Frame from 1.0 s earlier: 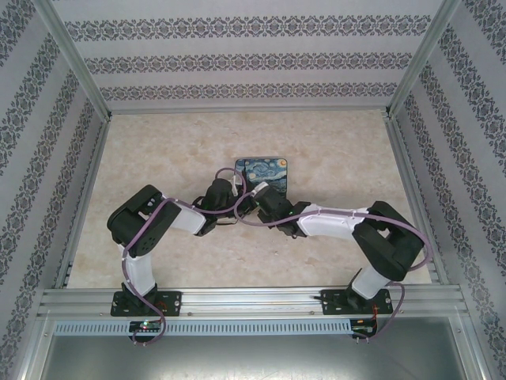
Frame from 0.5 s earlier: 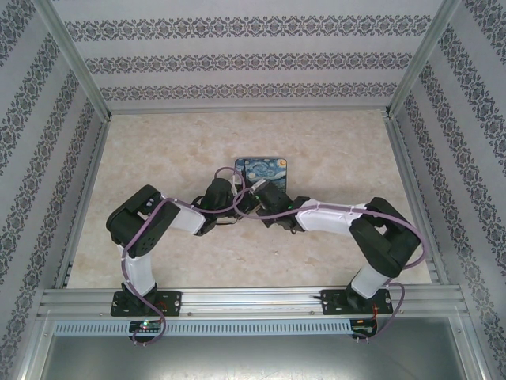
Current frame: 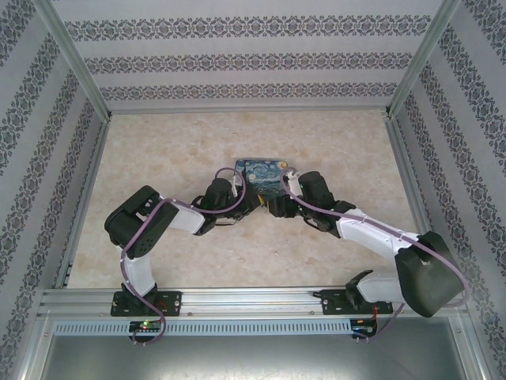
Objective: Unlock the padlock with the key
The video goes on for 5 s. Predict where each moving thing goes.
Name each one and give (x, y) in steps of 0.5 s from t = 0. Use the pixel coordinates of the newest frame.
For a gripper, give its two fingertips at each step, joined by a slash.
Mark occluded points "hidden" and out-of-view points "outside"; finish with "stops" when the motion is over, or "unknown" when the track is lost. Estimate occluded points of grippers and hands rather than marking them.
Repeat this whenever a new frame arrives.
small silver key: hidden (263, 215) (264, 212) (265, 209) (265, 208) (265, 208) (264, 209) (263, 209) (262, 209) (263, 207) (266, 202)
robot's left gripper: (261, 202)/(262, 202) (256, 209)/(260, 207) (235, 213)/(252, 205) (229, 202)/(248, 195) (226, 193)/(246, 184) (226, 195)/(246, 187) (228, 195)/(247, 187) (228, 191)/(248, 183) (221, 188)/(246, 186) (223, 187)/(249, 186) (226, 186)/(251, 185)
robot's right gripper: (269, 203)/(281, 200) (261, 204)/(274, 205) (253, 197)/(264, 201) (256, 186)/(267, 191) (263, 198)/(272, 201) (261, 200)/(269, 203) (262, 200)/(267, 202) (264, 201)/(264, 201) (265, 201)/(265, 201) (268, 199)/(268, 199) (274, 191)/(274, 191)

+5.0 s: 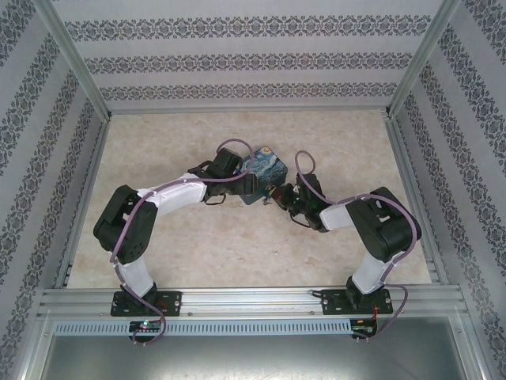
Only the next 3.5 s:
small blue padlock: (269, 194) (267, 204) (264, 214) (264, 222) (272, 219) stops
small silver key: (266, 202) (262, 213) (259, 223) (257, 232) (264, 229) stops
robot's left gripper: (225, 186)/(251, 186) (226, 185)/(252, 185) (227, 183)/(253, 183) (222, 187)/(248, 188) (209, 172)/(236, 170) (173, 169)/(202, 165) (141, 171)/(171, 166) (141, 185)/(168, 182)
robot's right gripper: (272, 193)/(273, 193) (288, 182)/(288, 182) (276, 210)/(276, 210) (265, 222)/(265, 223) (282, 206)/(293, 218) (317, 176)/(337, 190) (346, 163)/(374, 173) (342, 176)/(370, 183)

